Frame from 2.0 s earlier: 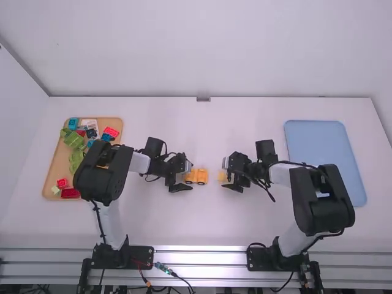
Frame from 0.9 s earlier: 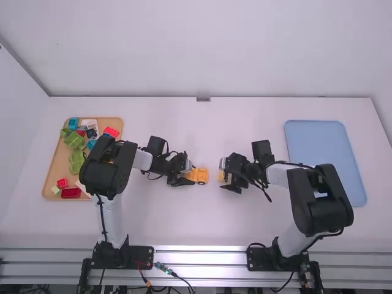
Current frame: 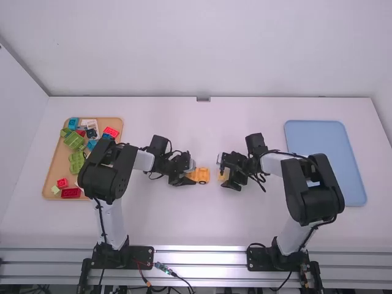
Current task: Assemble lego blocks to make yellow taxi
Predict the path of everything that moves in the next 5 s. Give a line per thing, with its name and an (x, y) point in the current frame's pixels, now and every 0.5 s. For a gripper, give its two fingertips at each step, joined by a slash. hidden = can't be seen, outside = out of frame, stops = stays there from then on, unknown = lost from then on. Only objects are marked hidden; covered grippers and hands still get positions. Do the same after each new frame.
light yellow lego brick: (222, 176) (222, 175) (224, 176) (223, 177) (223, 176) (223, 176) (223, 175) (221, 173) (215, 173) (208, 173) (206, 172)
robot's right gripper: (222, 185)/(226, 163) (221, 181)/(222, 161) (222, 181)/(223, 165) (222, 183)/(224, 167) (222, 181)/(223, 168) (222, 180)/(223, 170) (222, 178)/(223, 171) (221, 177)/(222, 170) (213, 174)/(213, 168) (207, 176)/(206, 169) (204, 174)/(204, 167)

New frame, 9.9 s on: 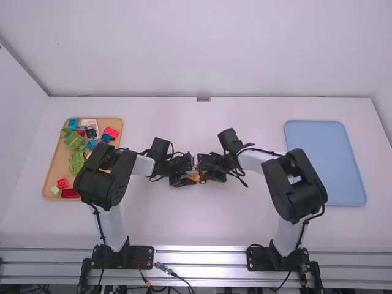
robot's right gripper: (201, 177)/(201, 171) (203, 173)/(203, 167) (199, 173)/(200, 166) (203, 173)/(204, 166) (208, 174)/(208, 167) (204, 176)/(204, 169) (206, 174)/(206, 167) (206, 174)/(206, 168) (204, 174)/(205, 168) (202, 176)/(202, 169) (202, 176)/(202, 169)

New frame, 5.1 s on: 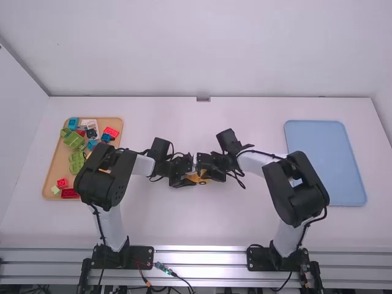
robot's right gripper: (202, 176)/(202, 169) (202, 176)/(202, 169) (202, 176)/(202, 170) (202, 177)/(203, 170) (203, 179)/(203, 169) (201, 181)/(202, 164) (209, 179)/(209, 164) (208, 173)/(208, 173) stops

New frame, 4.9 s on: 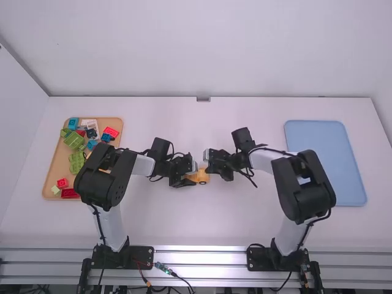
robot's left gripper: (194, 170)/(195, 183) (194, 170)/(195, 183) (194, 170)/(195, 183) (194, 170)/(195, 183) (194, 170)/(194, 183) (191, 168)/(193, 181) (193, 169)/(194, 182) (194, 170)/(195, 183) (194, 164)/(195, 186) (180, 161)/(183, 184) (130, 140)/(147, 158)
robot's right gripper: (206, 171)/(206, 171) (203, 171)/(203, 171) (201, 171)/(201, 171) (202, 172)/(202, 172) (202, 173)/(202, 173) (199, 171)/(199, 171) (212, 172)/(212, 172) (221, 164)/(223, 145) (212, 164)/(218, 141) (214, 159)/(224, 138) (217, 154)/(227, 132)

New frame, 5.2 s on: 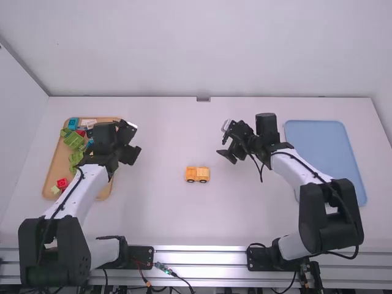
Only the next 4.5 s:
robot's left gripper: (112, 137)/(136, 149) (72, 141)/(100, 136) (72, 149)/(94, 137) (77, 157)/(96, 141) (82, 156)/(95, 142) (87, 156)/(96, 146) (85, 161)/(93, 150) (83, 161)/(92, 149) (86, 164)/(93, 154) (87, 165)/(94, 154)
robot's right gripper: (218, 150)/(229, 129) (232, 149)/(245, 130) stops

